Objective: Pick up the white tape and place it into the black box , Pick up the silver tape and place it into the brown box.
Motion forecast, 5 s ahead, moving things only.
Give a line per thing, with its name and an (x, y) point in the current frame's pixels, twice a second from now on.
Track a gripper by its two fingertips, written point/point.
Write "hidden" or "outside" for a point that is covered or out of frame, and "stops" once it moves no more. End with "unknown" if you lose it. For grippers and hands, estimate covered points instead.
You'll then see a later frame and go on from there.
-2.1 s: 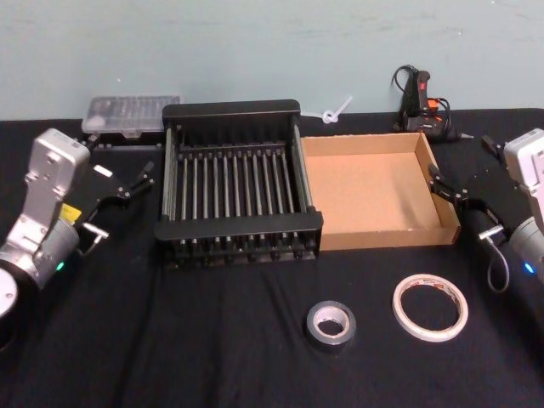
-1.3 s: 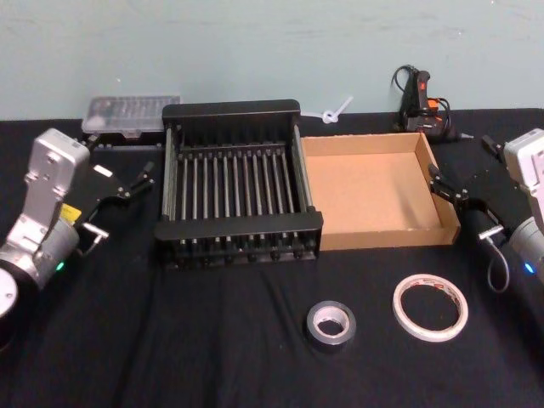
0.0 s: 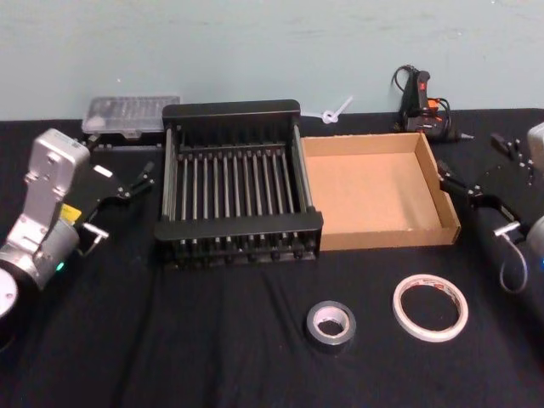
robot's right gripper: (440, 162)/(490, 138) (449, 195)/(498, 172) (442, 245)/(486, 221) (433, 285)/(474, 260) (431, 298)/(472, 274) (431, 302)/(472, 278) (430, 305)/(471, 281) (431, 305)/(471, 281) (435, 301)/(465, 283) (446, 296)/(457, 289) (450, 294)/(455, 292)

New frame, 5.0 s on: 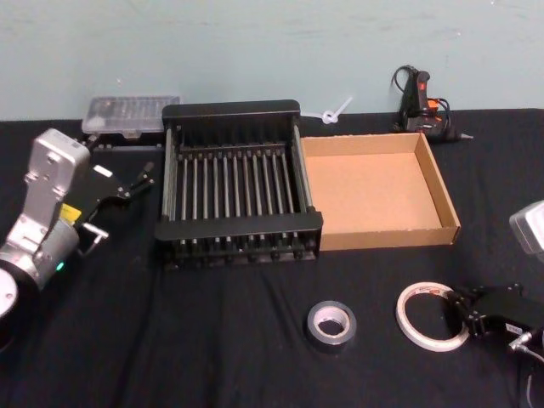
white tape roll: (434, 317) (425, 283) (412, 250) (376, 221) (340, 192) (308, 168) (291, 167) (277, 170) (277, 190) (277, 202) (277, 202)
robot's right gripper: (450, 294)/(455, 292) (448, 284)/(452, 281) (435, 226)/(440, 223) (409, 184)/(414, 181) (365, 154)/(370, 151) (324, 145)/(328, 141) (291, 141)/(296, 138) (293, 141)/(298, 138) (287, 145)/(302, 133) (278, 152)/(310, 126) (280, 150)/(318, 121)

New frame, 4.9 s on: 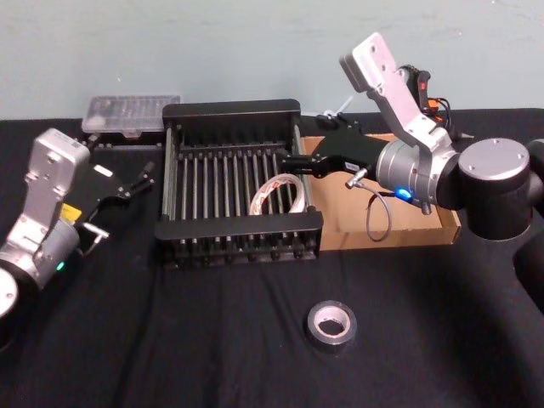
robot's right gripper: (278, 152)/(315, 122) (301, 156)/(340, 126) (347, 198)/(382, 160) (347, 264)/(377, 223) (334, 297)/(362, 257) (329, 314)/(357, 273) (325, 315)/(353, 275) (322, 319)/(349, 279) (323, 320)/(350, 280) (324, 320)/(351, 280) (329, 312)/(345, 288)

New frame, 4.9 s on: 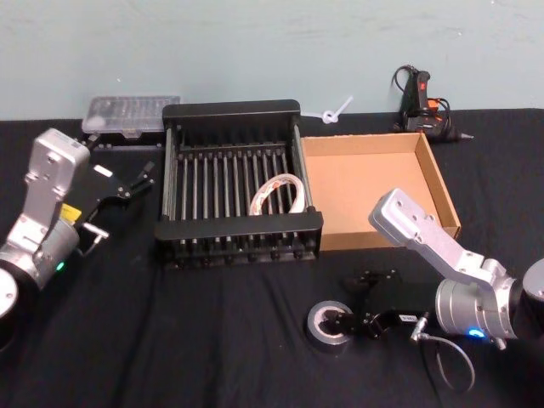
silver tape roll: (331, 326) (337, 320) (338, 312) (350, 264) (370, 207) (382, 190) (383, 187) (383, 207) stops
robot's right gripper: (327, 314)/(346, 286) (335, 304)/(341, 295) (338, 301)/(342, 294) (354, 243)/(360, 237) (376, 189)/(383, 184) (388, 174)/(395, 170) (389, 173)/(396, 169) (381, 177)/(400, 166) (372, 183)/(409, 161) (373, 183)/(413, 159) (401, 150)/(447, 119)

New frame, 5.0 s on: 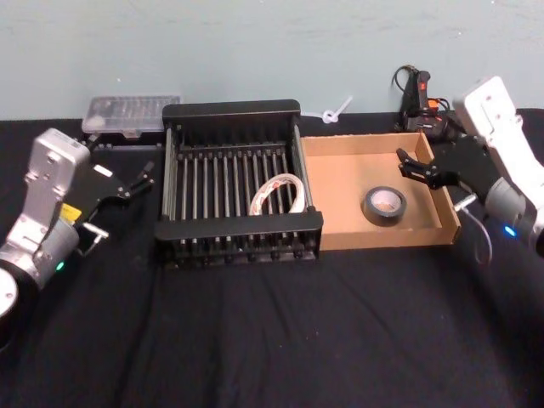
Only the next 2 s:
robot's right gripper: (401, 150)/(447, 119) (393, 193)/(437, 160) stops

